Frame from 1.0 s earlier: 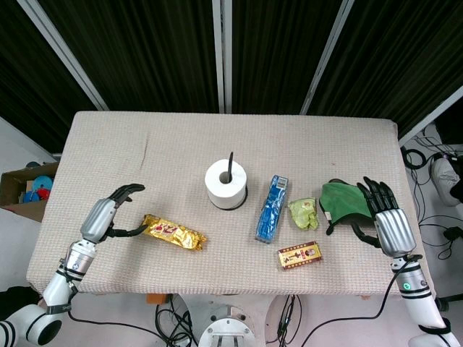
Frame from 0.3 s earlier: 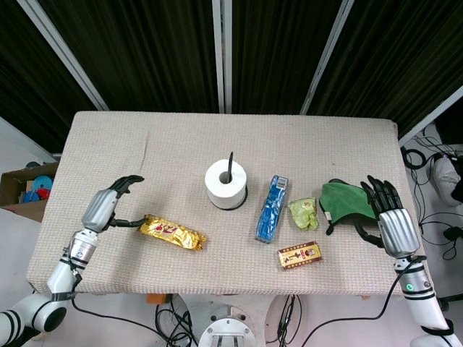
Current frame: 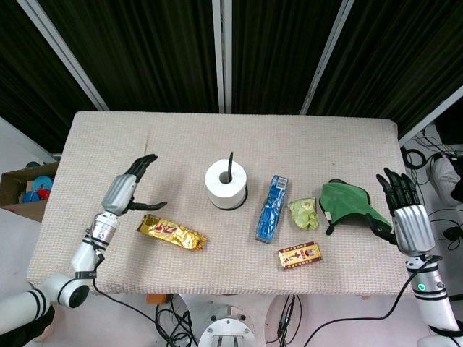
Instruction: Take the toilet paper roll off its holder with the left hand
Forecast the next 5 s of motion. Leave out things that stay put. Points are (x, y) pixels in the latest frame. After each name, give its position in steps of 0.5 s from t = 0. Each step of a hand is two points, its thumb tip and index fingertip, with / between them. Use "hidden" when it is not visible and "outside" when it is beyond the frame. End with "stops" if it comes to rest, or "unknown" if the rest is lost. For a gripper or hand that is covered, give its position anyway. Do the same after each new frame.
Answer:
white toilet paper roll: (226, 184) (226, 184) (226, 184) (228, 183) (228, 181) (224, 174) (214, 153) (155, 131) (111, 152) (116, 184) (113, 190)
left robot hand: (166, 203)/(157, 156) (198, 195)/(189, 152) (215, 200)/(209, 158) (225, 199)/(219, 156) (226, 198)/(221, 153) (222, 190)/(218, 150) (212, 174)/(203, 126) (157, 161)/(134, 105) (118, 176)/(96, 132) (120, 202)/(99, 162) (116, 208)/(89, 166)
right robot hand: (367, 214)/(377, 175) (376, 211)/(389, 172) (375, 207)/(387, 168) (379, 207)/(391, 168) (378, 207)/(389, 168) (377, 209)/(388, 171) (375, 212)/(385, 174) (384, 224)/(392, 185) (399, 236)/(407, 198) (404, 239)/(412, 202) (408, 244)/(418, 207)

